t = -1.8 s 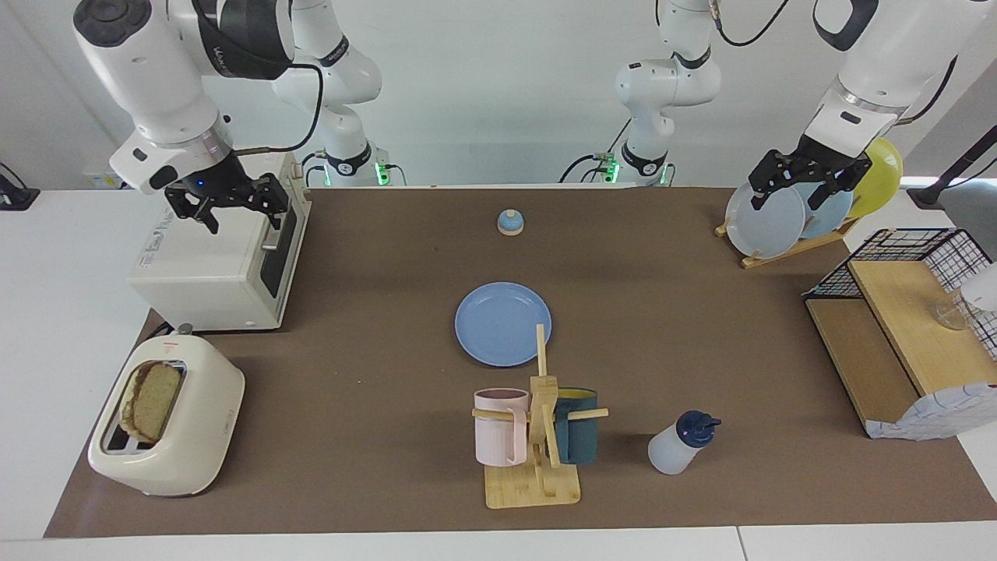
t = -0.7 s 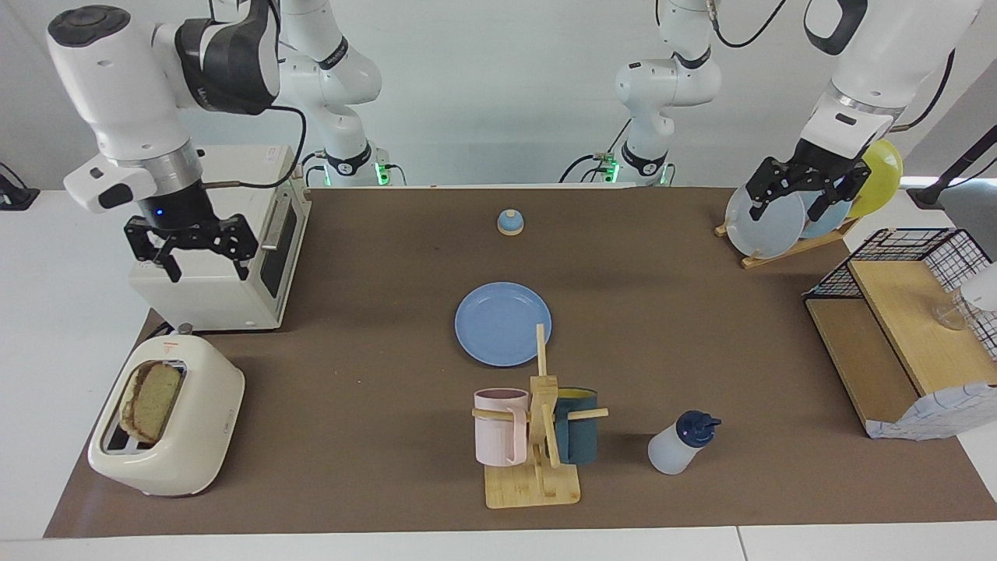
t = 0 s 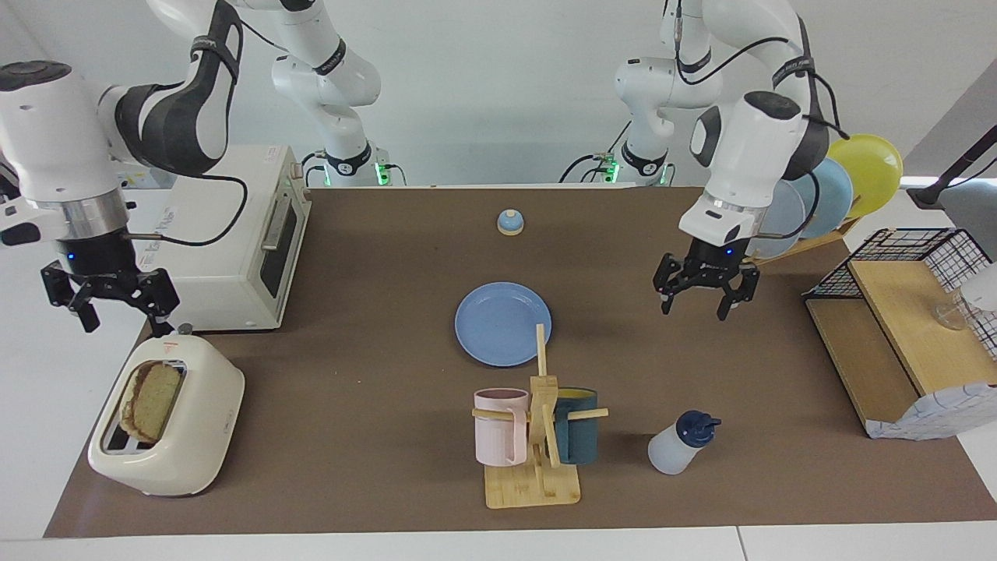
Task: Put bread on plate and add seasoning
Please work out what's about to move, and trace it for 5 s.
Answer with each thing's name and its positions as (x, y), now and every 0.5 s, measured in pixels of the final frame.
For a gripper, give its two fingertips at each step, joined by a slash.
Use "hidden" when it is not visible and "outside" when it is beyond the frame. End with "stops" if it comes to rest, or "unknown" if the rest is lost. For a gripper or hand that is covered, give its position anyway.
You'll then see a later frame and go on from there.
slice of bread: (153, 404) (153, 404) (153, 405) (219, 367) (299, 331) (388, 315) (468, 313) (513, 312) (505, 313) (493, 314) (484, 315)
seasoning bottle with blue cap: (681, 444) (681, 444) (681, 444) (681, 444) (681, 444) (681, 444) (682, 445) (682, 447) (684, 450) (704, 453) (720, 448)
robot's left gripper: (670, 313)/(721, 318) (629, 380)/(675, 383) (640, 412)/(687, 408) (646, 434)/(693, 429) (655, 440)/(702, 434) (656, 445)/(703, 439) (657, 452)/(704, 445) (657, 455)/(704, 448) (667, 459)/(695, 456) (695, 463)/(717, 460) (709, 461)/(733, 458)
robot's right gripper: (93, 331)/(157, 336) (100, 380)/(164, 385) (138, 391)/(155, 392) (134, 348)/(141, 347) (287, 314)/(293, 312) (386, 292)/(391, 290) (492, 298)/(497, 297) (501, 307)/(505, 306) (498, 302)/(502, 302) (483, 305)/(486, 305) (465, 306)/(471, 306)

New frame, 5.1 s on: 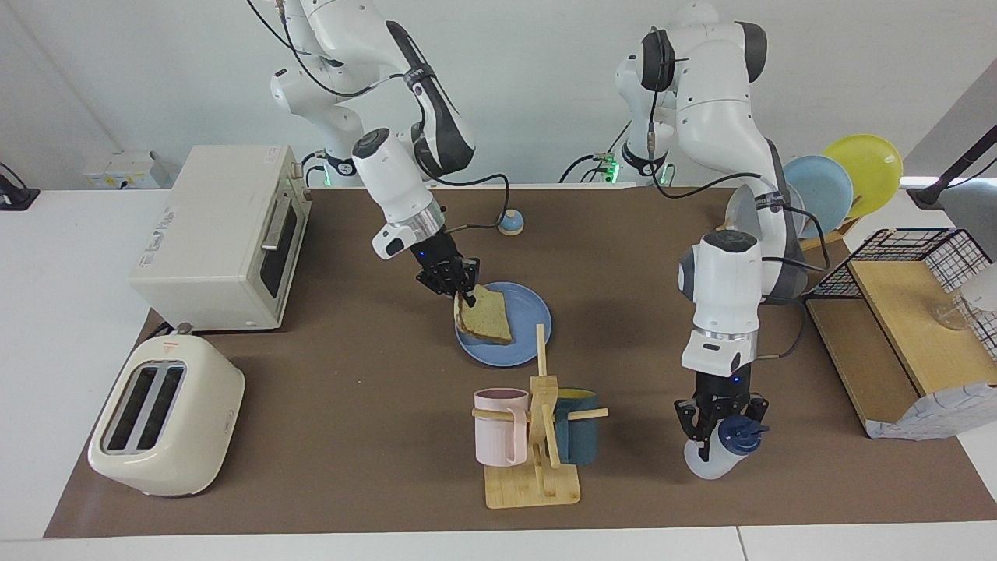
seasoning bottle with blue cap: (721, 447) (706, 387) (703, 280) (661, 205) (617, 184) (606, 178) stops
robot's left gripper: (709, 457)/(734, 454) (691, 392)/(718, 393) (693, 279)/(718, 293) (655, 202)/(667, 219) (608, 182)/(615, 199) (601, 176)/(606, 193) stops
robot's right gripper: (464, 306)/(473, 305) (454, 300)/(491, 293) (451, 269)/(493, 257) (452, 232)/(496, 215) (469, 198)/(512, 191) (531, 171)/(567, 159) (556, 157)/(585, 146) (559, 153)/(584, 143) (570, 148)/(576, 146) stops

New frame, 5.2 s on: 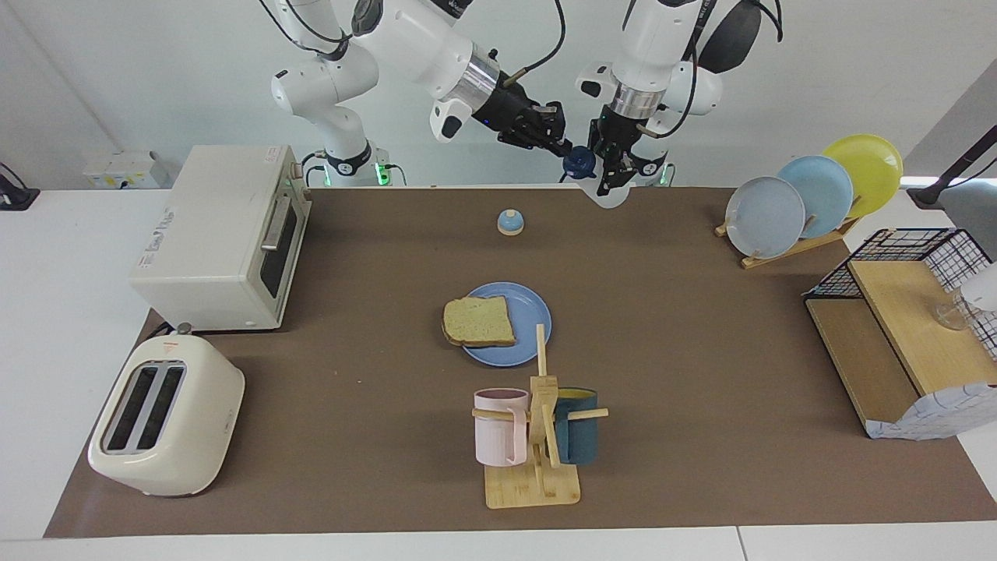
seasoning bottle with blue cap: (600, 176) (600, 176) (608, 180) (616, 192) (589, 231) (562, 268) (562, 282) (559, 287) (542, 282) (559, 299) (550, 301)
robot's left gripper: (594, 178)/(603, 193) (597, 178)/(605, 193) (606, 180)/(614, 195) (619, 187)/(628, 201) (596, 232)/(604, 245) (567, 267)/(571, 279) (575, 279)/(576, 291) (577, 290)/(571, 299) (552, 279)/(543, 287) (573, 299)/(565, 308) (571, 306)/(564, 314)
robot's right gripper: (564, 152)/(569, 151) (561, 155)/(565, 153) (534, 161)/(559, 153) (425, 206)/(473, 198) (282, 216)/(339, 217) (256, 222)/(312, 221) (248, 224)/(303, 224) (244, 226)/(301, 227) (242, 227)/(299, 226) (238, 220)/(294, 219) (237, 214)/(294, 212)

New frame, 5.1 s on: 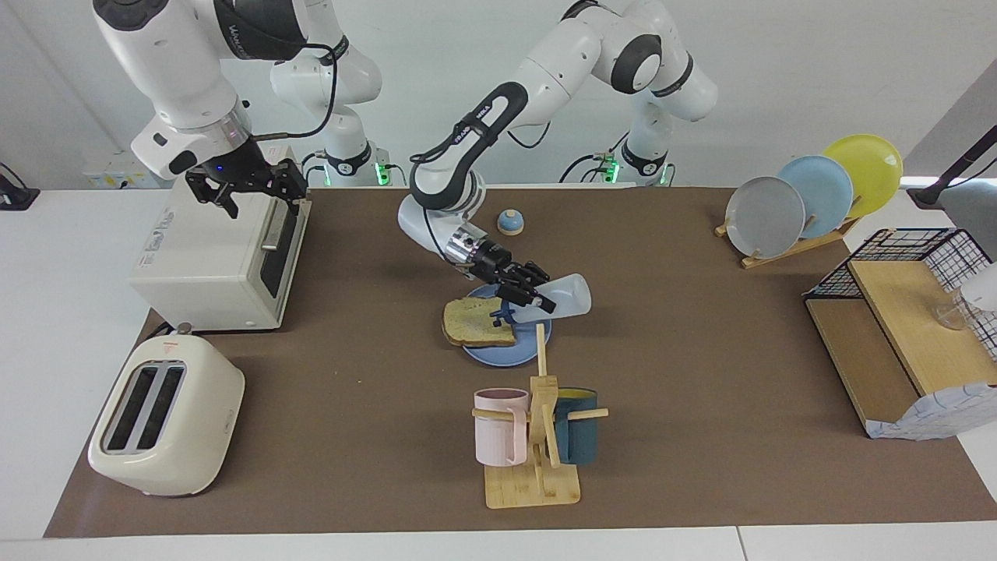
seasoning bottle with blue cap: (548, 301) (550, 303) (565, 314) (563, 298) (605, 288) (661, 329) (682, 392) (682, 432) (684, 438) stops
robot's left gripper: (564, 302)/(557, 310) (565, 301)/(558, 310) (589, 320)/(584, 330) (559, 297)/(555, 305) (614, 286)/(626, 293) (653, 342)/(680, 346) (669, 401)/(696, 405) (669, 440)/(694, 443) stops

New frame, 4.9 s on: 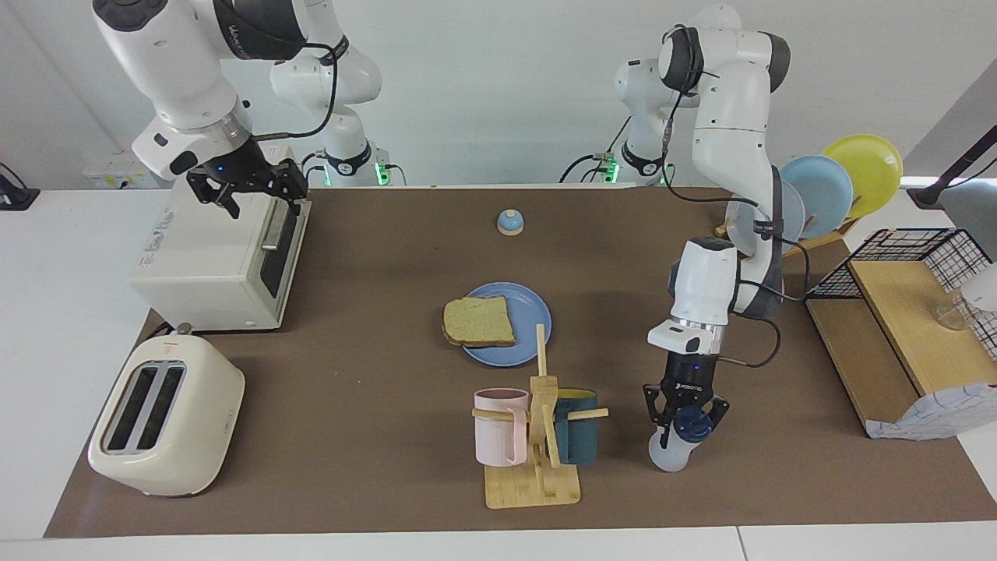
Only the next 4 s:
robot's left gripper: (669, 447)/(691, 451) (656, 437)/(707, 446) (655, 430)/(704, 439) (658, 396)/(706, 405) (608, 337)/(657, 346) (617, 309)/(671, 313) (709, 254)/(769, 258) (749, 207)/(804, 206) (735, 201)/(788, 202)

